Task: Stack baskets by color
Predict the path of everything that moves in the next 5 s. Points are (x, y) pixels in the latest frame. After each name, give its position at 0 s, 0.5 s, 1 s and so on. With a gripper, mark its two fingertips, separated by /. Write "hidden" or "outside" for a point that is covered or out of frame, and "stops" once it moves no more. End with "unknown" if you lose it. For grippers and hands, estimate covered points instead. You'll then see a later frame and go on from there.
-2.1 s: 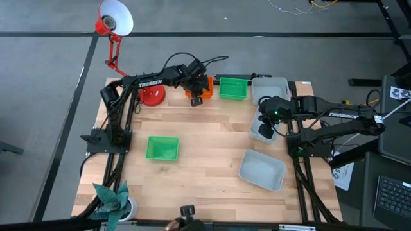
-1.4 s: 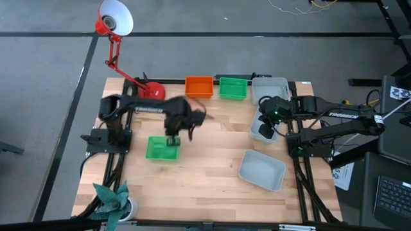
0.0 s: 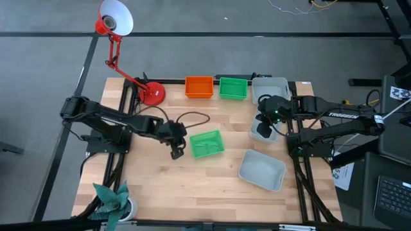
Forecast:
green basket: (207, 144) (218, 141) (223, 139) stops
robot's left gripper: (185, 143)/(185, 143) (205, 137)/(205, 137) (196, 139)/(196, 139) (173, 144)/(173, 144) (165, 142)/(165, 142) (168, 136)/(168, 136) (163, 135)/(163, 135) stops
robot's right gripper: (256, 118)/(257, 117) (256, 118)/(256, 117) (249, 119)/(250, 117) (239, 122)/(239, 120) (236, 124)/(237, 122) (234, 123)/(235, 122) (234, 124)/(235, 123) (233, 123)/(234, 122) (223, 127)/(225, 121) (221, 133)/(222, 126) (221, 132)/(221, 130)

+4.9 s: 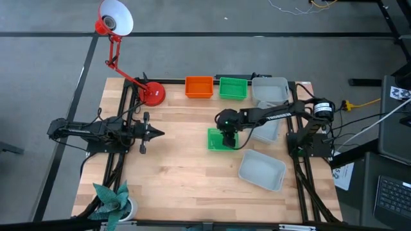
green basket: (223, 139) (220, 124) (225, 111) (230, 97) (234, 86) (235, 87) stops
robot's right gripper: (221, 134)/(222, 129) (220, 115)/(220, 114) (225, 75)/(225, 75) (235, 73)/(235, 73) (235, 77)/(235, 77) (234, 76)/(234, 76) (235, 81)/(235, 79) (235, 81)/(235, 77) (234, 79)/(235, 76) (236, 73)/(238, 69) (237, 77)/(238, 73)

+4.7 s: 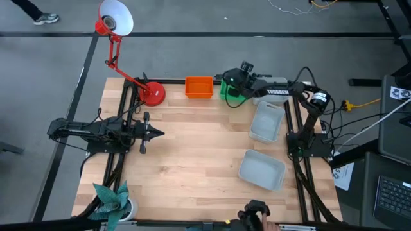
robot's right gripper: (237, 75)/(239, 71) (233, 79)/(234, 76) (237, 107)/(238, 103) (238, 100)/(239, 97) (230, 98)/(231, 95) (236, 104)/(237, 100) (266, 121)/(268, 117) (281, 141)/(283, 137) (275, 148)/(276, 144) (256, 142)/(256, 137) (264, 142)/(265, 137)

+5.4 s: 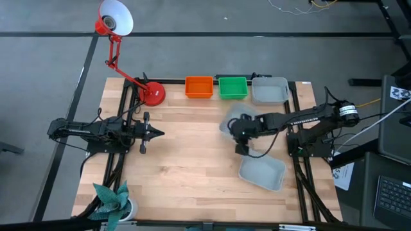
grey basket: (240, 123) (230, 117) (224, 120) (223, 125) (223, 125) (223, 125) (225, 125) (227, 124) (239, 111) (266, 87) (273, 81)
grey basket: (262, 170) (262, 170) (262, 170) (262, 170) (262, 170) (264, 172) (268, 175) (272, 179) stops
robot's right gripper: (234, 140)/(235, 135) (228, 126)/(229, 121) (224, 135)/(225, 131) (215, 135)/(215, 130) (231, 137)/(230, 133) (232, 139)/(231, 135) (232, 140)/(232, 138) (231, 138)/(231, 138) (241, 128)/(241, 128) (265, 103)/(265, 103) (273, 95)/(273, 95)

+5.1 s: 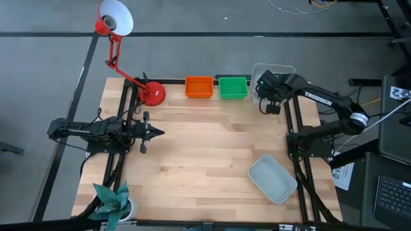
grey basket: (273, 81) (274, 82) (272, 84) (270, 85) (268, 84) (268, 86) (267, 89) stops
robot's right gripper: (273, 96)/(273, 96) (276, 96)/(276, 96) (271, 97)/(271, 97) (271, 101)/(271, 101) (267, 98)/(267, 98) (265, 102)/(265, 102) (265, 101)/(265, 99) (267, 106)/(268, 103) (260, 114)/(261, 111) (264, 104)/(266, 101) (262, 104)/(264, 101)

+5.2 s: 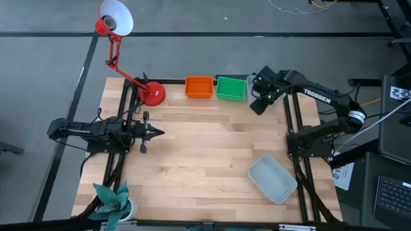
grey basket: (272, 179) (272, 179) (272, 179) (260, 157) (253, 144) (252, 144) (252, 133) (253, 106) (253, 78) (263, 66) (272, 65)
robot's right gripper: (257, 107)/(259, 105) (265, 156)/(266, 153) (268, 171)/(269, 167) (251, 142)/(252, 139) (236, 139)/(236, 136) (245, 133)/(245, 129) (249, 132)/(250, 129) (247, 130)/(247, 130) (250, 78)/(250, 78) (265, 55)/(265, 55) (272, 57)/(272, 57)

